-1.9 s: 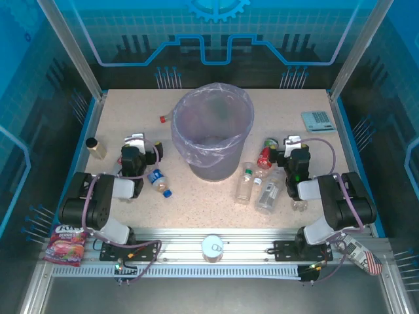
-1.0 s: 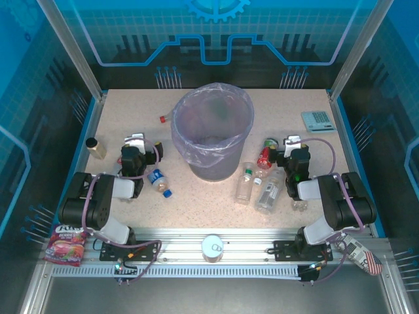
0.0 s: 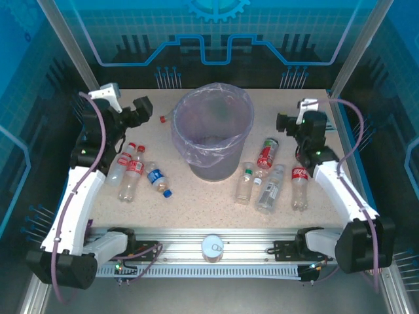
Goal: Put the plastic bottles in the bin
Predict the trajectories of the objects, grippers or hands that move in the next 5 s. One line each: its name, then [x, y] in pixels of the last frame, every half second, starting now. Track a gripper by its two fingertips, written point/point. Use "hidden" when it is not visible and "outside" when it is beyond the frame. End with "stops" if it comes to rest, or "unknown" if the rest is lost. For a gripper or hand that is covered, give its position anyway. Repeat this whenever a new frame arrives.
cola bottle with red cap: [299, 184] [299, 184] [299, 184] [299, 184] [299, 184] [305, 154] [295, 133] [259, 126] [223, 119] [209, 121] [210, 130]
robot's left gripper: [122, 107]/[146, 100] [163, 116]/[184, 114] [170, 120]/[185, 118] [174, 123]/[187, 122] stops
robot's right gripper: [284, 115]/[310, 117] [298, 157]/[324, 162] [289, 171]/[311, 175] [288, 172]/[308, 176] [292, 173]/[307, 176] [302, 152]/[314, 156] [291, 109]/[303, 111] [219, 85]/[230, 83] [201, 104]/[210, 103] [208, 127]/[216, 126] [201, 135]/[221, 128]

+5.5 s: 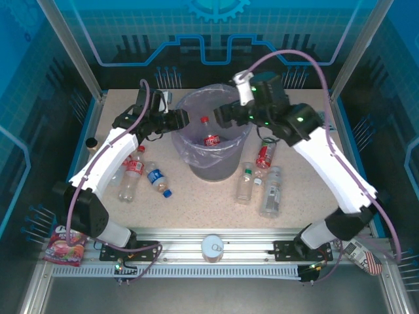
clear bottle with white cap: [272, 192] [272, 192] [272, 192] [274, 193] [280, 194] [289, 183] [301, 139] [252, 100] [211, 99] [210, 118] [209, 131]
robot's right gripper: [219, 111]/[244, 100] [273, 150]/[297, 150] [267, 181]/[287, 183] [265, 185]/[285, 187] [269, 188]/[285, 191] [278, 175]/[294, 178] [291, 125]/[307, 127] [237, 90]/[252, 87] [196, 93]/[210, 88] [194, 114]/[208, 109] [200, 134]/[213, 128]

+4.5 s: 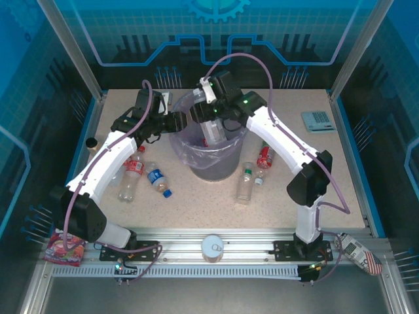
clear bottle with white cap: [210, 118] [209, 132] stops
robot's right gripper: [194, 114]/[208, 108] [200, 133]/[213, 128] [199, 135]/[215, 128] [198, 124]/[217, 116] [227, 108]/[253, 99] [267, 146]/[292, 146] [253, 164]/[274, 165] [254, 165]/[273, 167] [257, 168]/[275, 170] [259, 170]/[274, 172] [264, 165]/[277, 167]

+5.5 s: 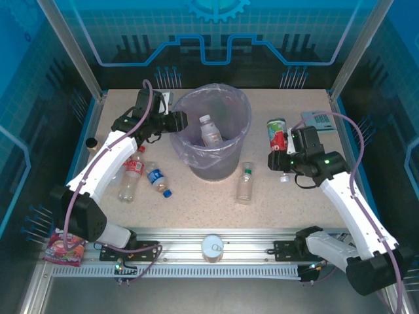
bottle with red and green label: [280, 148] [239, 105] [219, 107] [204, 120] [200, 134] [198, 137] stops
small clear bottle with green neck: [245, 184] [245, 184] [245, 184] [245, 184] [245, 184] [245, 184] [245, 184] [245, 184] [245, 184] [256, 185] [266, 185]
robot's right gripper: [272, 160]/[286, 161] [242, 122]/[257, 118] [196, 120]/[208, 115] [201, 138]/[215, 133] [202, 129]/[220, 122] [240, 123]/[263, 117] [258, 181]/[280, 181] [235, 186]/[258, 188] [233, 188]/[255, 192] [247, 191]/[264, 194] [259, 188]/[274, 191]

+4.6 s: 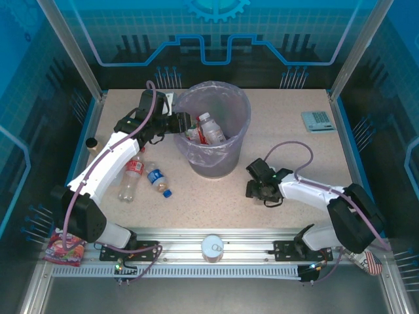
small clear bottle with green neck: [259, 186] [267, 184] [271, 187] [272, 188] [276, 175] [267, 146] [237, 109] [214, 110] [213, 120] [216, 128] [223, 134]
robot's right gripper: [252, 192]/[268, 195] [261, 185]/[275, 189] [265, 189]/[279, 192] [262, 193]/[282, 196] [268, 189]/[281, 191] [273, 150]/[287, 150] [235, 113]/[249, 109] [208, 120]/[220, 116] [208, 128]/[222, 123] [207, 131]/[225, 123] [211, 118]/[231, 110]

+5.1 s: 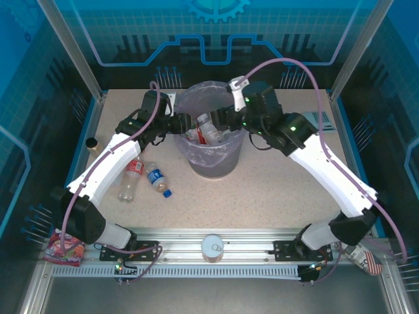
clear bottle with red label: hidden hidden [230, 102] [230, 102] [230, 102] [233, 102] [242, 105] [255, 115] [264, 128] [268, 147] [271, 165]
robot's left gripper: [176, 122]/[188, 122] [171, 122]/[178, 122] [167, 125]/[176, 124] [167, 125]/[175, 124] [168, 125]/[176, 124] [168, 125]/[176, 124] [168, 125]/[176, 124] [171, 123]/[179, 122] [175, 122]/[183, 122] stops
robot's right gripper: [215, 113]/[236, 105] [268, 109]/[289, 110] [256, 116]/[272, 119] [238, 113]/[252, 116] [230, 117]/[243, 121] [233, 118]/[242, 121] [236, 120]/[243, 122] [251, 135]/[257, 137] [269, 165]/[276, 166] [274, 184]/[282, 186] [274, 176]/[298, 179]

